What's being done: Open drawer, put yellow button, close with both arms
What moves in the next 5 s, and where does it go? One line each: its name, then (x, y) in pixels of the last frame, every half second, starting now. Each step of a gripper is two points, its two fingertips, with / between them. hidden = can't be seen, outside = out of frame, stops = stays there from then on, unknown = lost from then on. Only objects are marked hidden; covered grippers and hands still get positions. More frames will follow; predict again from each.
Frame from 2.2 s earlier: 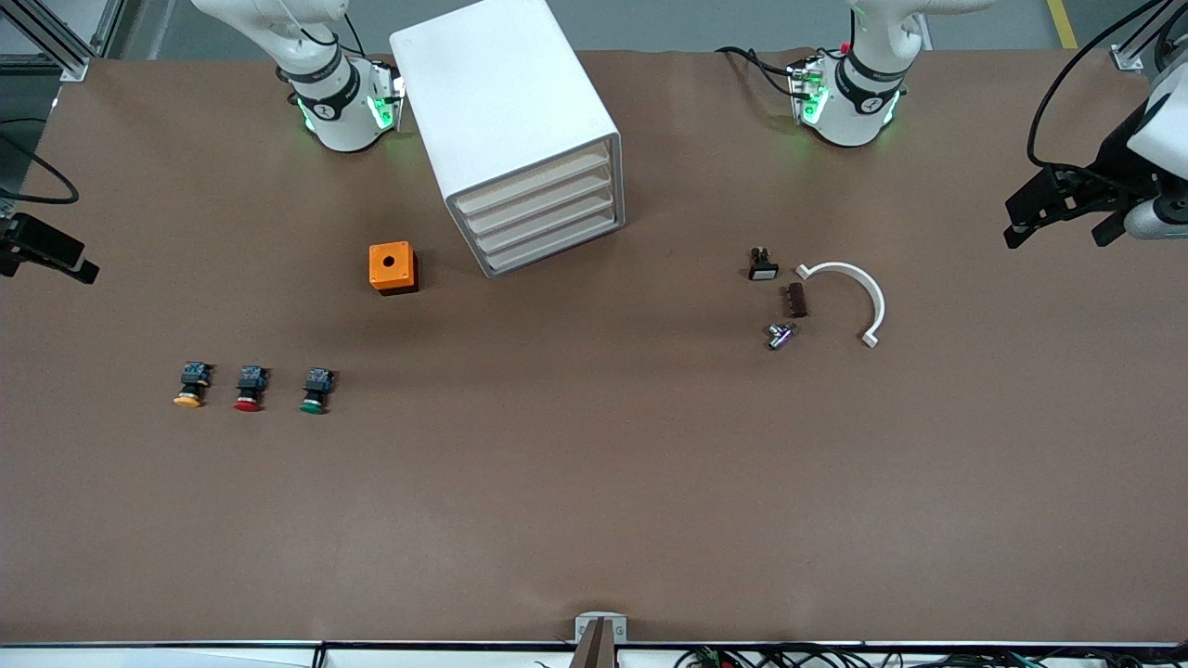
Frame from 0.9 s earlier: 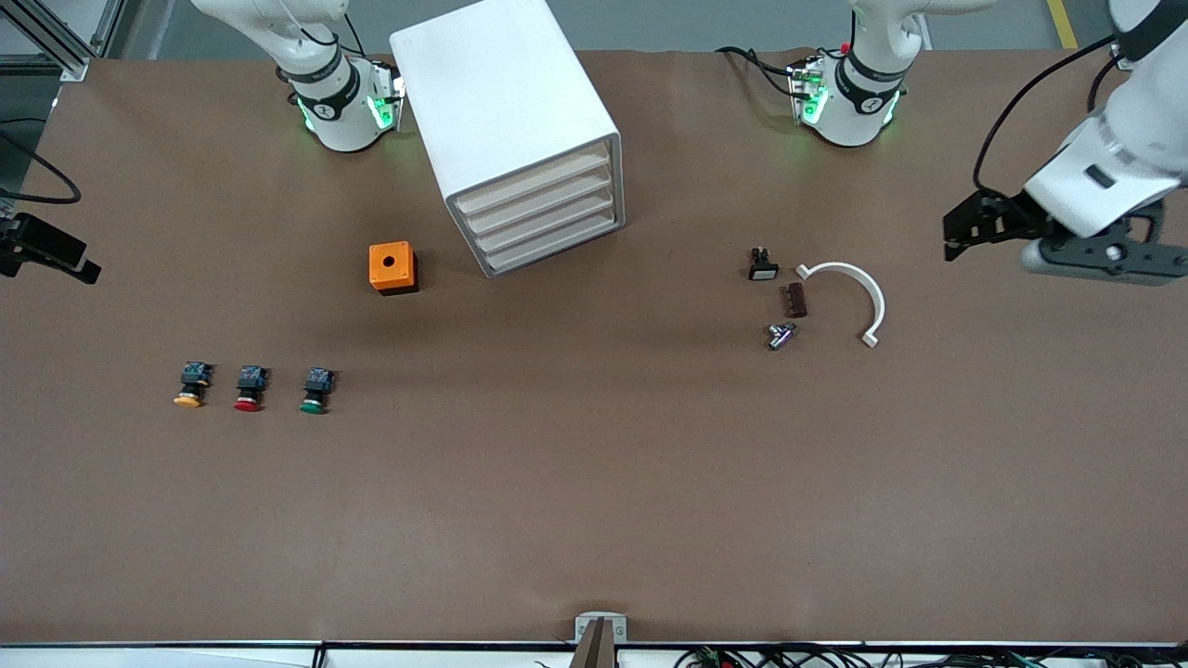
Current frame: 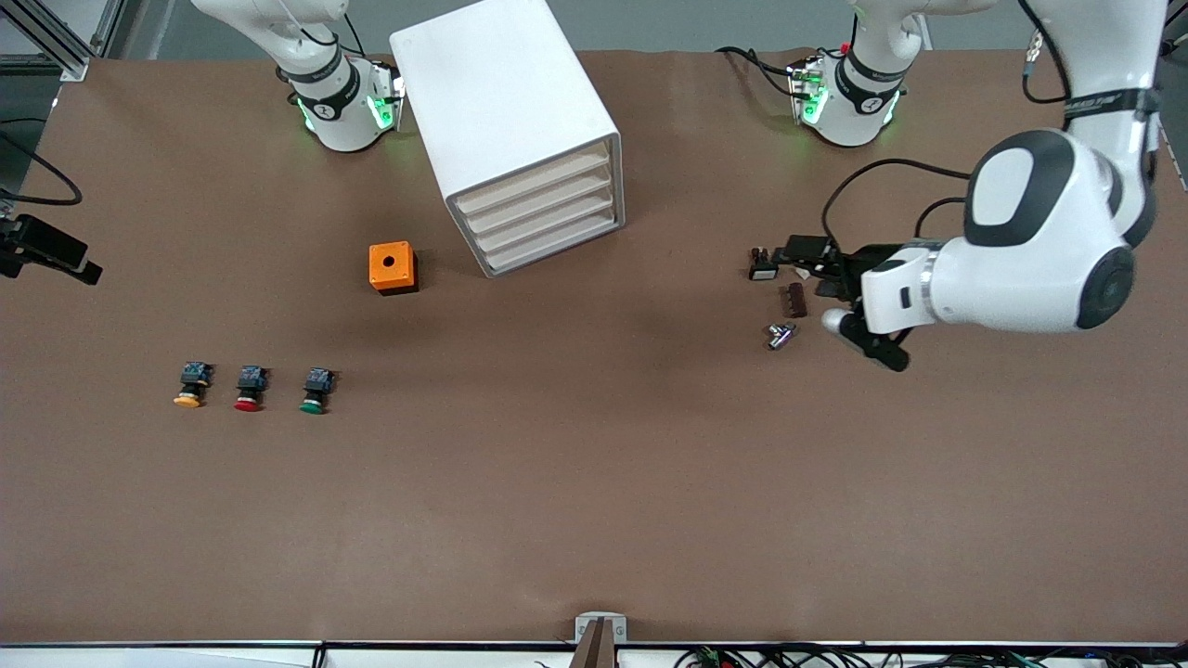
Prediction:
robot's left gripper: (773, 258)/(814, 287) (682, 238)/(707, 274) (635, 233)/(646, 265) (586, 211)/(596, 239) (556, 193)/(563, 220) (537, 185)/(542, 205) (516, 177)/(523, 197) (510, 169)/(515, 185) (509, 169)/(513, 180) (519, 181)/(521, 187) (523, 183)/(524, 188)
robot's right gripper: (23, 271)/(96, 277) (20, 270)/(92, 277) (14, 269)/(87, 277) outside/(55, 277) outside/(43, 305) outside/(44, 334) (22, 364)/(85, 367) (79, 368)/(135, 369) (123, 369)/(174, 369) (151, 369)/(200, 368) (167, 373)/(213, 373)

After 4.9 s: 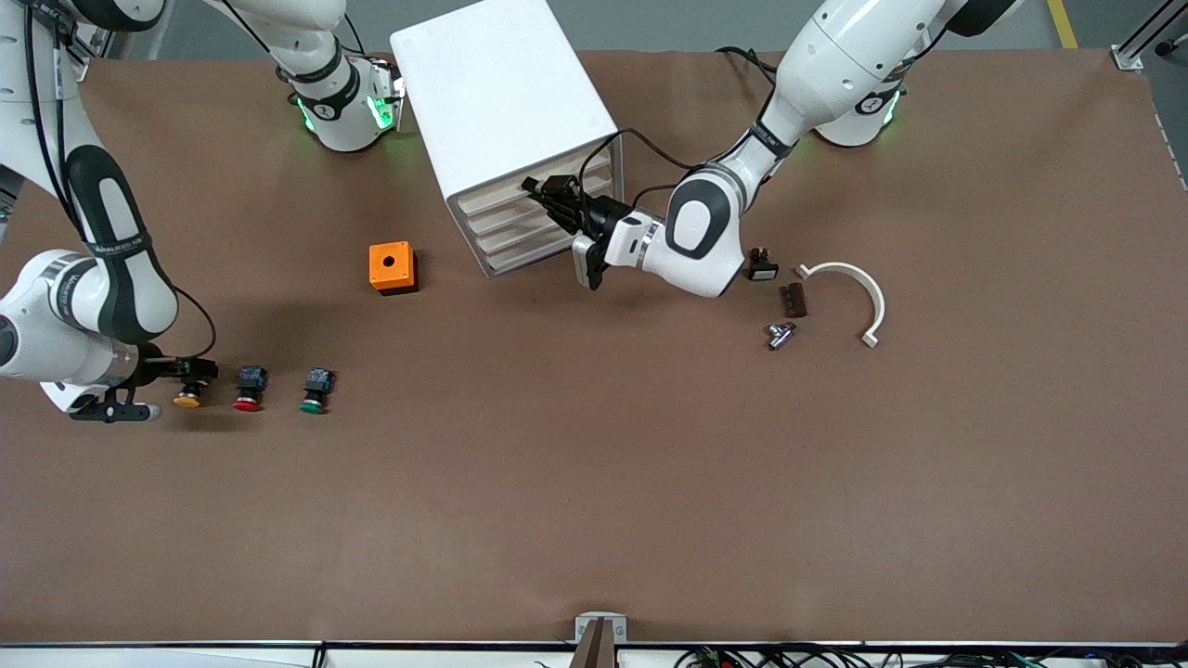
yellow push button: (191, 384) (191, 384) (191, 384) (188, 380) (173, 357) (195, 325) (296, 285) (397, 245) (486, 224) (548, 238) (558, 243)
white drawer: (509, 115) (513, 125) (533, 169) (548, 201) (553, 212) stops
robot's left gripper: (523, 183)/(524, 188) (529, 190)/(530, 195) (550, 226)/(551, 231) (570, 261)/(570, 266) (584, 267)/(589, 279) (640, 286)/(661, 307) (687, 318)/(723, 336) (738, 342)/(786, 365) (767, 361)/(820, 386) (775, 368)/(830, 392) (798, 386)/(855, 409)
robot's right gripper: (165, 371)/(212, 372) (170, 373)/(215, 374) (187, 374)/(208, 374) (186, 371)/(206, 371) (169, 343)/(191, 346) (181, 311)/(205, 318) (268, 252)/(292, 265) (406, 212)/(426, 230) (518, 203)/(533, 223) (564, 221)/(577, 241) (566, 226)/(578, 246)

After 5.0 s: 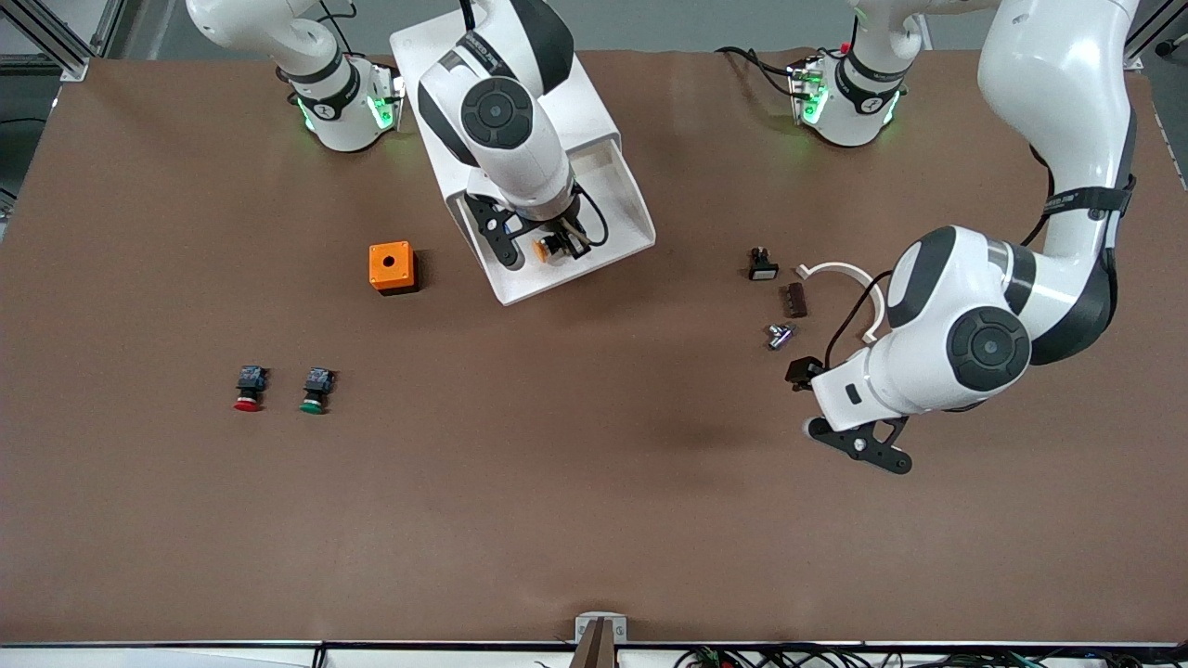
white drawer: (553, 212) (553, 212) (553, 212) (553, 212) (553, 212) (553, 212) (544, 191) (528, 157) (515, 127) (509, 115) (509, 115)
robot's left gripper: (797, 386)/(854, 410) (787, 393)/(845, 405) (755, 391)/(814, 386) (686, 365)/(743, 347) (630, 338)/(684, 317) (584, 312)/(636, 291) (562, 284)/(613, 266) (543, 259)/(595, 244) (521, 232)/(571, 219) (515, 223)/(564, 208) (509, 215)/(557, 199)
robot's right gripper: (566, 226)/(578, 246) (566, 220)/(585, 249) (544, 209)/(573, 259) (484, 250)/(521, 296) (355, 270)/(408, 303) (244, 291)/(305, 309) (152, 307)/(217, 314) (99, 312)/(167, 314) (72, 308)/(142, 309) (59, 305)/(132, 305) (53, 304)/(127, 305)

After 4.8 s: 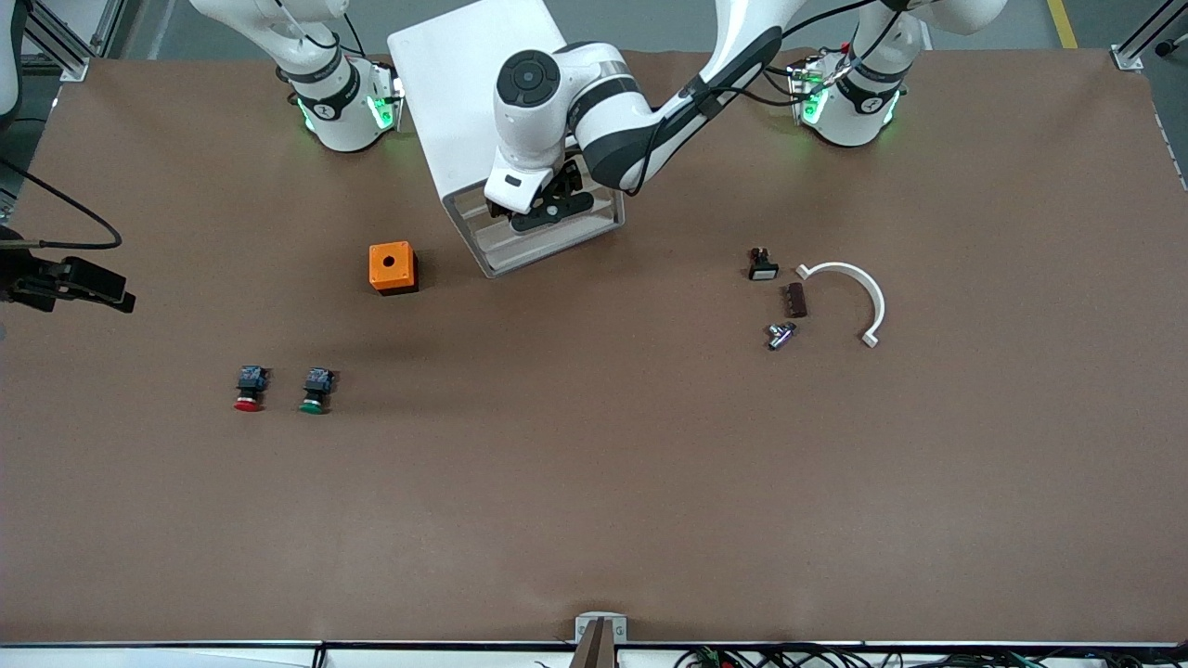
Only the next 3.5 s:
robot's left gripper: (509, 215)/(558, 199) (515, 229)/(564, 216) (597, 319)/(651, 307) (695, 372)/(751, 363) (813, 387)/(876, 385) (944, 340)/(1015, 335) (992, 280)/(1067, 271) (984, 268)/(1059, 260)

